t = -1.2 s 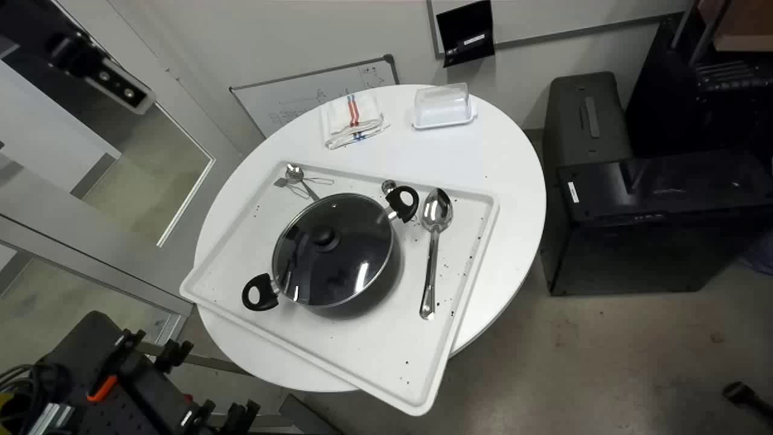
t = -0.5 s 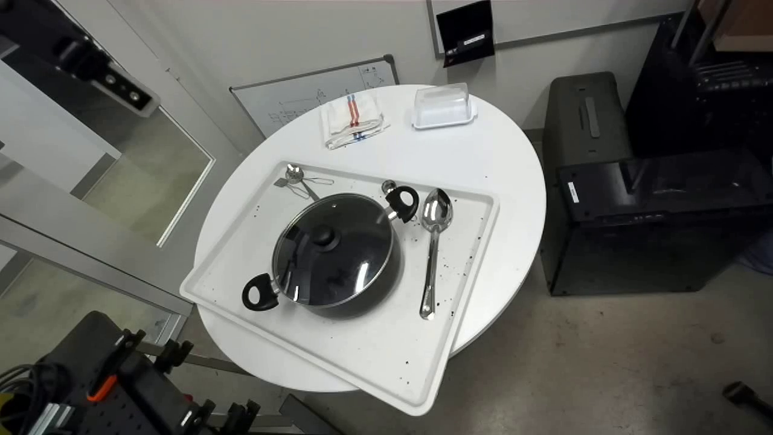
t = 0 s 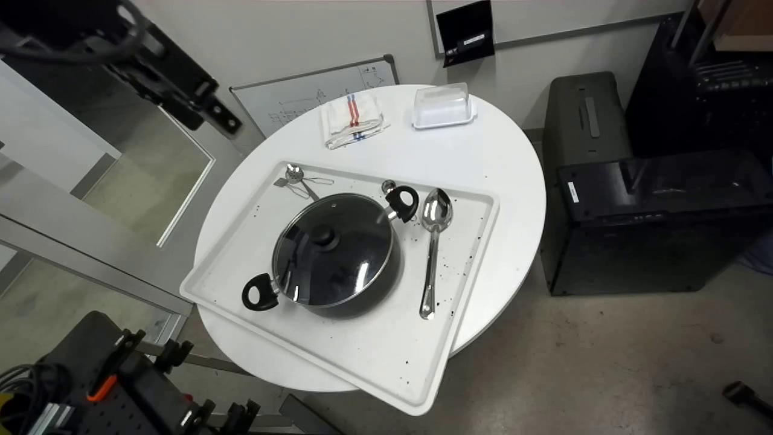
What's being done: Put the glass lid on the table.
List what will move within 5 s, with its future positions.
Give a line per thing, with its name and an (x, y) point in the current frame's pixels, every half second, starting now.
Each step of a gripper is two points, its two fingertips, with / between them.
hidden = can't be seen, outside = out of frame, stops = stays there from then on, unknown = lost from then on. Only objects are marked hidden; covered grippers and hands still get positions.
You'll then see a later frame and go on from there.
glass lid with black knob: (332, 249) (332, 249) (332, 249) (332, 249) (333, 249) (334, 249) (331, 245) (321, 237) (312, 228) (275, 222) (247, 223)
gripper: (240, 132)/(205, 126) (297, 170)/(248, 165) (316, 206)/(270, 203) (332, 229)/(288, 231) (342, 236)/(300, 240) (340, 236)/(314, 238) (338, 236)/(316, 238) (333, 225)/(311, 228) (314, 212)/(292, 217) (276, 202)/(256, 212) (246, 204)/(228, 216)

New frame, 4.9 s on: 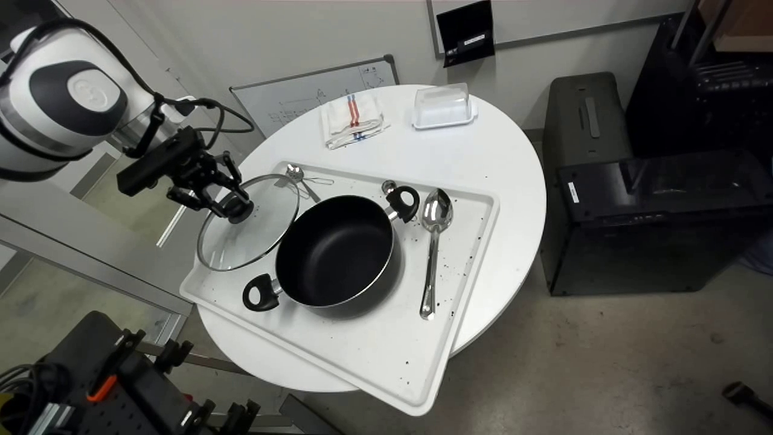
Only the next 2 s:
glass lid with black knob: (248, 222) (245, 227) (257, 237) (266, 243) (268, 244)
gripper: (248, 203)/(230, 215) (245, 208)/(229, 221) (255, 218)/(239, 230) (268, 231)/(252, 242) (271, 226)/(246, 243)

